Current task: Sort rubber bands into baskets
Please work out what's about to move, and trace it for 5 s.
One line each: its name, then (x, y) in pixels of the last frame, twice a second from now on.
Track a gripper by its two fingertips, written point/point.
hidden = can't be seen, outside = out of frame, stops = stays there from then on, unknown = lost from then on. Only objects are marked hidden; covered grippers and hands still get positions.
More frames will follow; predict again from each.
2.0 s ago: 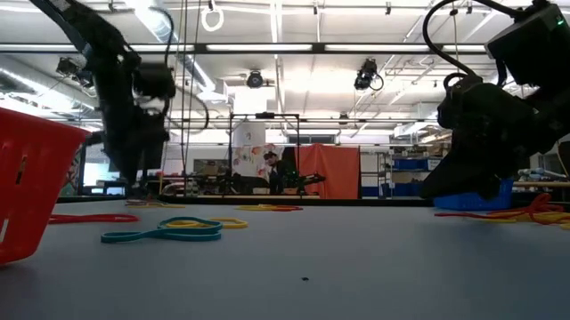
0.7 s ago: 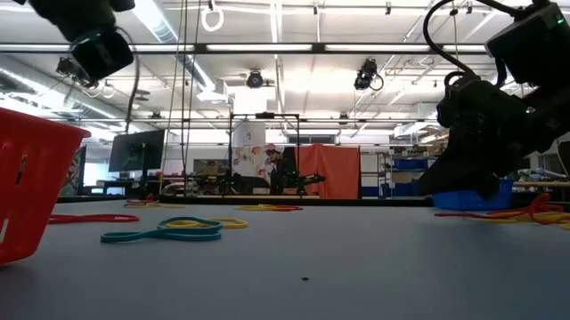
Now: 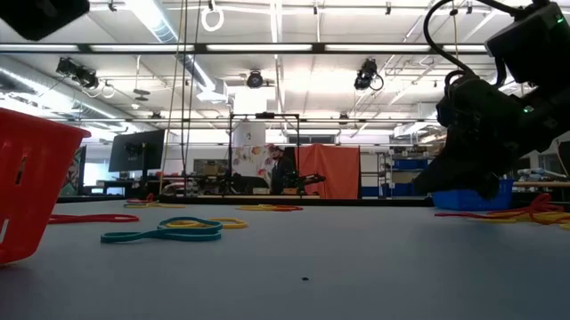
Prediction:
red rubber band: (142, 201) (142, 201) (142, 201) (142, 201) (142, 201) (142, 201) (142, 201) (152, 200) (162, 198) (172, 201) (174, 202)
yellow rubber band: (155, 205) (155, 205) (155, 205) (155, 205) (156, 205) (157, 205) (158, 205) (163, 206) (168, 206) stops
robot's left gripper: outside outside (39, 126)/(4, 105) (156, 150)/(158, 151) (164, 173)/(172, 174) (153, 202)/(161, 205) (155, 204)/(161, 205) (165, 202)/(166, 202) (173, 188)/(176, 187) (152, 195)/(158, 196) (147, 203)/(150, 204)

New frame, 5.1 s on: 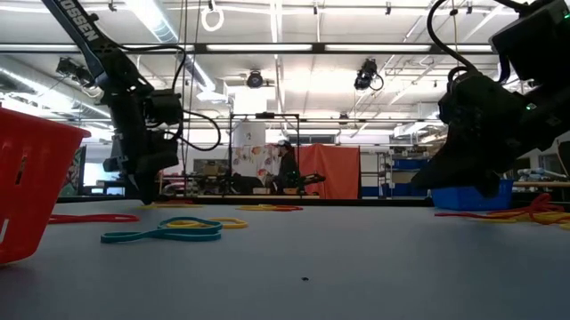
teal rubber band: (158, 203) (158, 203) (158, 203) (158, 203) (158, 203) (157, 201) (148, 184) (146, 164) (123, 78) hidden hidden
red rubber band: (174, 202) (174, 202) (174, 202) (174, 202) (174, 202) (174, 202) (172, 201) (166, 203) (161, 203) stops
robot's left gripper: (148, 204)/(149, 204) (154, 201)/(156, 201) (148, 206)/(154, 205) (151, 204)/(154, 203) (150, 205)/(152, 205) (147, 212)/(147, 212) (149, 161)/(149, 161) (152, 113)/(152, 113) (118, 17)/(118, 17) outside outside

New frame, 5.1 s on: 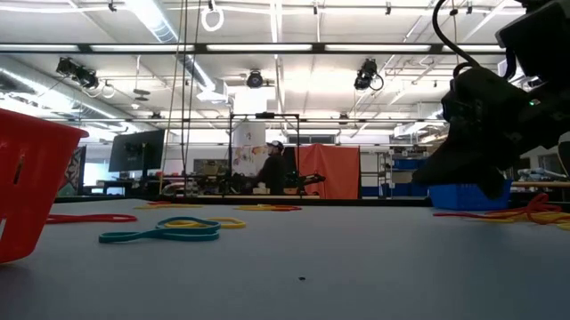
teal rubber band: (163, 231) (163, 231) (163, 231) (163, 231) (163, 231) (163, 231) (170, 223) (188, 204) (172, 100) (78, 23) hidden
red plastic basket: (30, 182) (30, 182) (30, 182) (30, 182) (25, 167) (22, 161) (22, 165) (22, 177) stops
robot's left gripper: outside outside (133, 58)/(120, 38) (182, 130)/(169, 120) (196, 218)/(183, 219) (188, 231)/(175, 234) (182, 232)/(182, 232) (214, 156)/(214, 156) (197, 61)/(197, 61) outside outside

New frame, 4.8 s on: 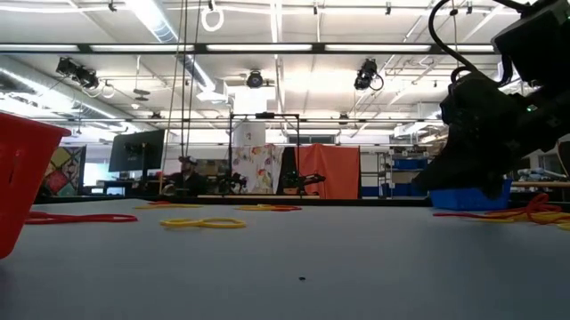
red rubber band: (285, 208) (285, 208) (285, 208) (285, 208) (285, 208) (285, 208) (285, 208) (285, 208) (285, 208) (287, 208) (306, 201)
robot's left gripper: outside outside outside outside (84, 58)/(58, 46) (201, 136)/(193, 134) (274, 149)/(272, 148) (264, 168)/(263, 167) (235, 151)/(234, 150) (226, 154)/(226, 152) (223, 158)/(223, 155)
robot's right gripper: (415, 185)/(416, 188) (415, 185)/(416, 188) (415, 184)/(416, 187) (411, 170)/(412, 182) (389, 143)/(392, 158) (400, 163)/(405, 173) (365, 150)/(371, 155) (315, 172)/(321, 175) (291, 194)/(297, 195) (295, 211)/(299, 211) (318, 199)/(318, 199)

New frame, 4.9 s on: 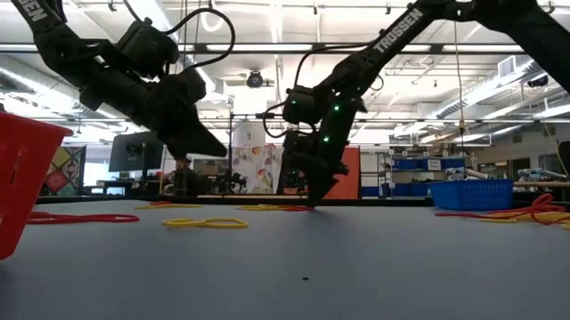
red rubber band: (297, 208) (344, 173) (392, 138) (420, 159) (440, 169) (453, 175) hidden hidden hidden hidden hidden
red rubber band: (160, 203) (160, 203) (160, 203) (160, 203) (160, 203) (160, 203) (160, 203) (160, 203) (163, 203) (202, 187) (251, 140)
robot's left gripper: (226, 153)/(226, 151) (217, 165)/(218, 162) (222, 158)/(223, 156) (222, 158)/(223, 156) (219, 161)/(221, 159) (204, 176)/(208, 174) (200, 166)/(209, 163) (163, 194)/(175, 195) (165, 210)/(174, 210) (198, 184)/(199, 183) (269, 117)/(269, 117)
robot's right gripper: (313, 209)/(313, 209) (355, 149)/(355, 149) (395, 124)/(395, 124) (422, 147)/(422, 147) (437, 161)/(438, 160) (465, 170)/(467, 169) (427, 166)/(438, 160) (380, 140)/(393, 138) (384, 156)/(396, 154) (366, 174)/(378, 180) (331, 121)/(336, 133)

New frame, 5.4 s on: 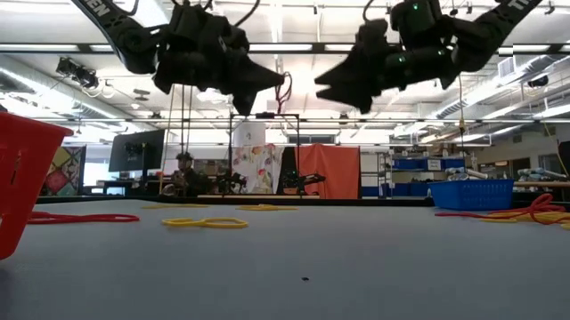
red rubber band: (283, 91) (287, 73) (285, 68) (283, 76) (285, 79) (287, 91) (332, 122) (407, 160) (443, 167) (455, 170) (464, 178)
robot's left gripper: (283, 80)/(283, 79) (286, 63)/(285, 62) (287, 51)/(287, 51) (286, 58)/(286, 58) (285, 66)/(285, 66) (285, 66)/(284, 66) (269, 128)/(271, 122) (260, 145)/(262, 141) (257, 148)/(260, 144) (246, 159)/(250, 157) (254, 150)/(257, 147)
robot's right gripper: (314, 78)/(316, 92) (312, 52)/(308, 66) (287, 73)/(285, 84) (282, 73)/(281, 75) (284, 75)/(281, 83) (282, 78)/(282, 80) (325, 157)/(325, 157) (412, 146)/(412, 146) (449, 156)/(453, 153) (455, 157)/(474, 146) (469, 174)/(484, 160)

